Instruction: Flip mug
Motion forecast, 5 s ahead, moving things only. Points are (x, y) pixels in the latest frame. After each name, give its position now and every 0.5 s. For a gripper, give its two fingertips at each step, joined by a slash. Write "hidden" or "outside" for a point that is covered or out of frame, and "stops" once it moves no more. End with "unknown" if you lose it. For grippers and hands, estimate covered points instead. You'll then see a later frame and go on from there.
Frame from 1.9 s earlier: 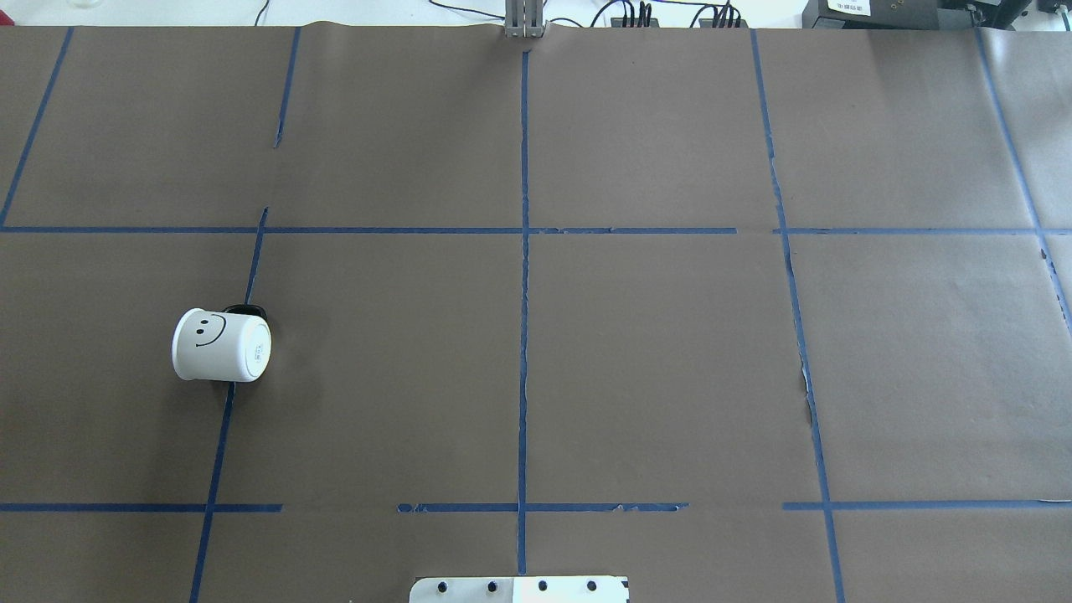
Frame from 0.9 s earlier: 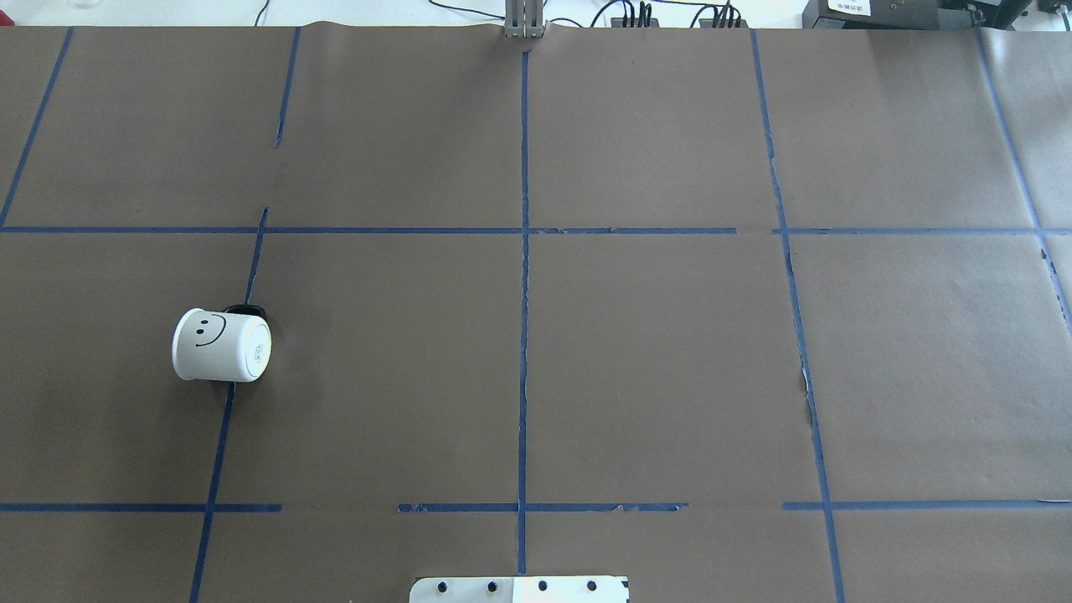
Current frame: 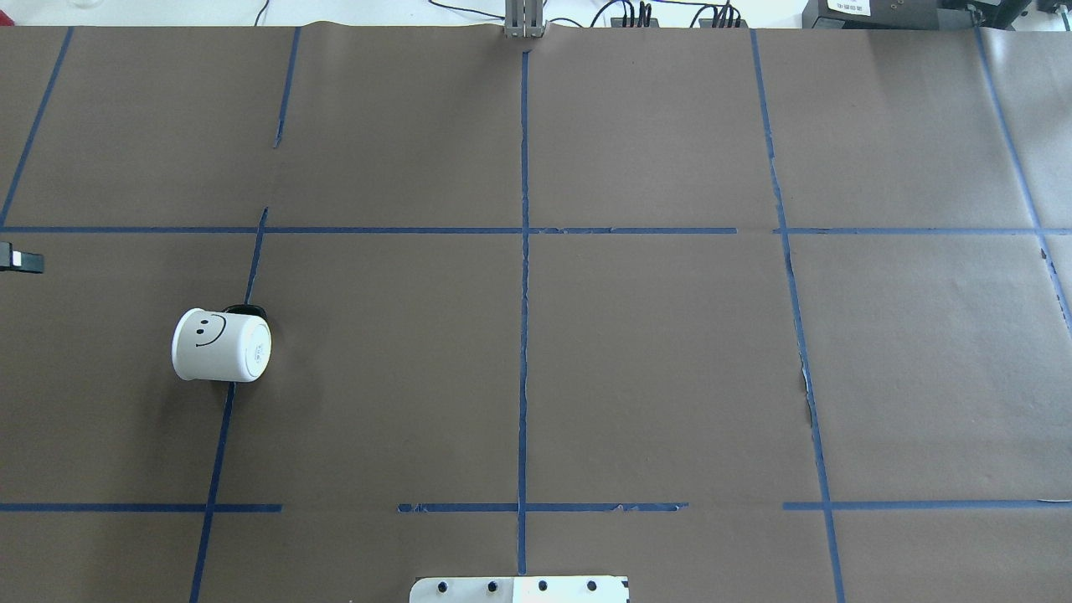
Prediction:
white smiley mug with black handle: (221, 345) (221, 345) (221, 345) (229, 348) (245, 335) (269, 315) (313, 291) (386, 266) (450, 255) (496, 286) (509, 330)
black robot gripper: (42, 261)/(33, 271) (135, 300)/(119, 320) (181, 315)/(168, 337) (224, 312)/(207, 337) (246, 312)/(231, 330) (266, 301)/(255, 313) (313, 275)/(303, 286) (402, 244)/(391, 253) (477, 230)/(464, 237) (527, 264)/(517, 270) (543, 308)/(532, 317)

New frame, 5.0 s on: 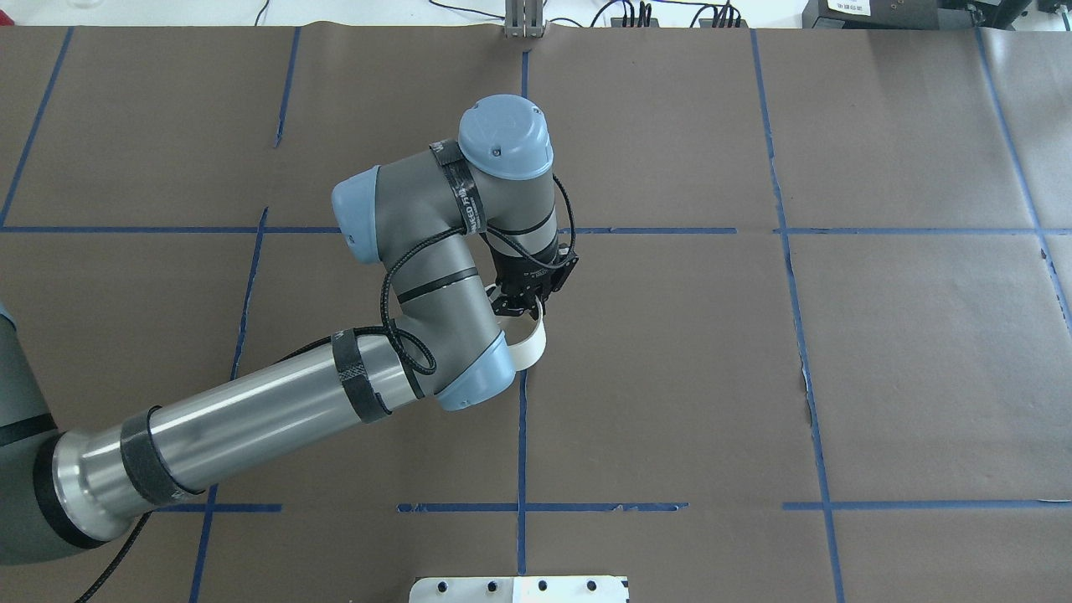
black robot gripper: (543, 308)/(533, 317) (566, 308)/(519, 337) (372, 270)/(340, 292) (159, 229)/(148, 241) outside outside outside outside outside outside outside

